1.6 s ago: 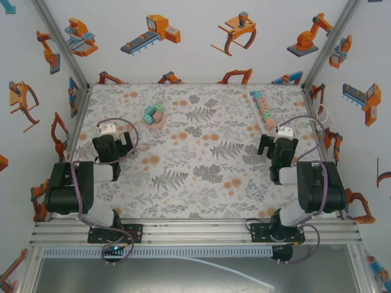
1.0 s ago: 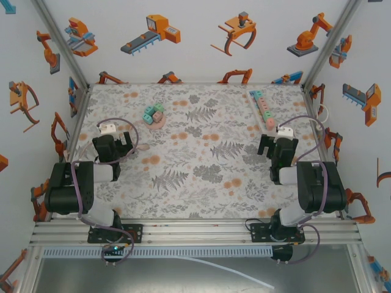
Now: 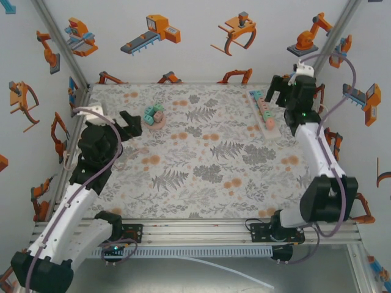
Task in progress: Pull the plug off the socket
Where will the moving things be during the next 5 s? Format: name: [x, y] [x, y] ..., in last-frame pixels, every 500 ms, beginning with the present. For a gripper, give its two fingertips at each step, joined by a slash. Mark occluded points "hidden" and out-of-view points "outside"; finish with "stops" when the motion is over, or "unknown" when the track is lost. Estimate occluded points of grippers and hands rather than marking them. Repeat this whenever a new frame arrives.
white power strip: [263, 115] [262, 116] [261, 117] [249, 129] [225, 152] [209, 167] [203, 168] stops
salmon plug: [270, 123] [269, 125] [268, 126] [260, 135] [244, 155] [233, 166] [226, 166] stops
green plug: [267, 115] hidden hidden hidden hidden hidden hidden hidden [214, 165] stops
dusty pink plug: [265, 109] hidden hidden hidden hidden hidden hidden [205, 165] stops
dusty pink plug: [261, 102] hidden hidden hidden hidden [200, 164] [194, 165] stops
teal plug: [258, 95] [256, 96] [253, 98] [238, 112] [209, 144] [189, 163] [184, 165] stops
robot's left gripper: [110, 113]/[133, 109] [189, 147]/[198, 168] [182, 155]/[188, 181] [167, 138]/[182, 156] [152, 129]/[172, 141] [147, 129]/[168, 138] [146, 129]/[167, 137] [138, 135]/[160, 133] [143, 152]/[162, 145] [156, 160]/[168, 156] [165, 163]/[173, 160]
robot's right gripper: [274, 82]/[296, 87] [257, 105]/[277, 103] [254, 113]/[269, 110] [239, 132]/[250, 125] [216, 164]/[220, 150] [204, 176]/[204, 161] [199, 177]/[200, 156] [202, 158]/[209, 134] [218, 166]/[224, 147] [218, 170]/[221, 159] [217, 167]/[218, 157]

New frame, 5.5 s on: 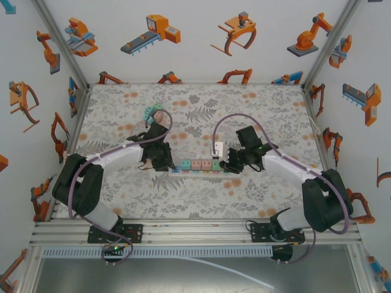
salmon plug: [227, 165] [227, 163] [226, 156] [226, 145] [226, 143] [226, 172] [226, 190] stops
robot's left gripper: [166, 161]/[173, 159] [165, 161]/[172, 159] [164, 160]/[170, 158] [160, 155]/[169, 152] [155, 130]/[168, 134] [169, 147]/[178, 170] [183, 160]/[185, 185] [183, 158]/[187, 183] [174, 144]/[186, 166] [147, 137]/[168, 142] [145, 148]/[165, 146]
robot's right gripper: [217, 167]/[218, 161] [217, 167]/[218, 160] [217, 163]/[218, 156] [213, 142]/[216, 135] [231, 126]/[236, 127] [235, 165]/[239, 169] [228, 177]/[232, 180] [231, 175]/[239, 181] [239, 155]/[251, 156] [217, 165]/[225, 149] [205, 172]/[206, 156]

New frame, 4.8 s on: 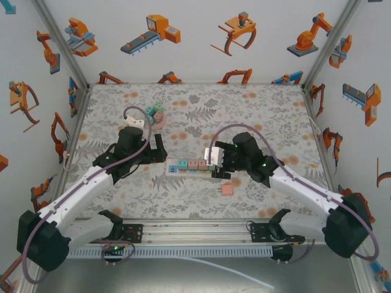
green plug: [214, 165] [214, 165] [214, 165] [213, 165] [213, 164] [213, 163] [213, 162] [213, 162] [210, 152] [206, 143] [207, 165]
robot's left gripper: [143, 144]/[164, 143] [149, 152]/[169, 150] [156, 157]/[170, 155] [163, 160]/[170, 158] [163, 159]/[170, 158] [163, 159]/[169, 157] [164, 158]/[170, 156] [164, 156]/[171, 155] [160, 157]/[169, 154] [147, 137]/[163, 137] [160, 152]/[169, 176]
robot's right gripper: [207, 168]/[210, 151] [205, 171]/[206, 159] [206, 168]/[207, 160] [205, 167]/[205, 160] [204, 165]/[205, 159] [204, 164]/[205, 158] [202, 164]/[203, 158] [204, 163]/[206, 156] [202, 154]/[204, 148] [206, 133]/[211, 130] [207, 150]/[211, 150]

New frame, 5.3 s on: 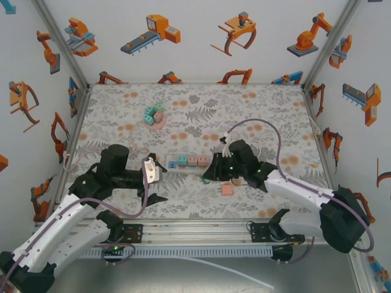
green plug: [207, 178] [208, 187] [211, 187] stops
robot's left gripper: [170, 169]/[170, 196] [173, 173]/[171, 199] [175, 173]/[173, 200] [174, 166]/[177, 191] [163, 147]/[178, 162] [142, 142]/[162, 140] [146, 150]/[166, 145] [153, 155]/[169, 151] [157, 159]/[168, 156] [162, 159]/[171, 157] [163, 159]/[171, 157]
robot's right gripper: [204, 165]/[209, 166] [204, 176]/[209, 175] [207, 177]/[215, 177] [211, 167]/[220, 166] [213, 153]/[222, 144] [199, 170]/[201, 154] [193, 166]/[194, 153] [193, 166]/[194, 156] [194, 164]/[194, 157] [194, 163]/[194, 157] [194, 158]/[195, 152]

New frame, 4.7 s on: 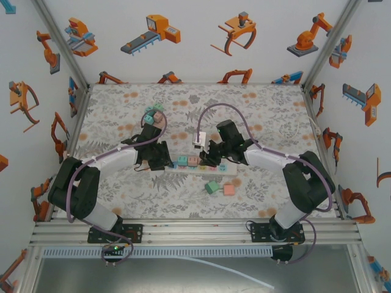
dusty pink plug: [204, 160] [206, 160] [209, 159] [211, 159] [198, 183] [193, 185] stops
robot's left gripper: [163, 159]/[171, 157] [161, 159]/[170, 156] [155, 142]/[167, 140] [155, 148]/[168, 164] [163, 164]/[169, 187] [163, 165]/[168, 189] [164, 166]/[169, 189] [163, 159]/[171, 180] [152, 146]/[171, 151] [151, 146]/[170, 142] [154, 151]/[170, 146]
robot's right gripper: [194, 160]/[195, 153] [193, 152]/[195, 146] [205, 131]/[210, 127] [212, 149]/[216, 148] [194, 174]/[198, 173] [189, 174]/[194, 172] [191, 170]/[198, 168] [198, 155]/[206, 148] [192, 147]/[200, 132] [182, 156]/[186, 141] [182, 162]/[185, 152]

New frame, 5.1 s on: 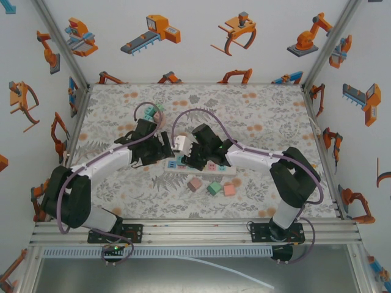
dusty pink plug: hidden hidden hidden hidden hidden [196, 151] [193, 144] [198, 148] [198, 174] [199, 200] [199, 198]
robot's left gripper: [155, 152]/[170, 147] [161, 155]/[169, 152] [162, 155]/[168, 153] [163, 155]/[169, 152] [165, 154]/[172, 151] [165, 154]/[172, 151] [159, 153]/[170, 150] [154, 138]/[166, 143] [166, 177]/[167, 200] [171, 186]/[167, 210] [172, 184]/[168, 208]
robot's right gripper: [182, 162]/[185, 153] [181, 161]/[183, 154] [182, 161]/[183, 154] [184, 159]/[186, 153] [186, 161]/[188, 154] [187, 151]/[189, 144] [185, 133]/[188, 127] [203, 140]/[207, 138] [202, 176]/[205, 174] [191, 188]/[195, 185] [193, 184]/[198, 179]

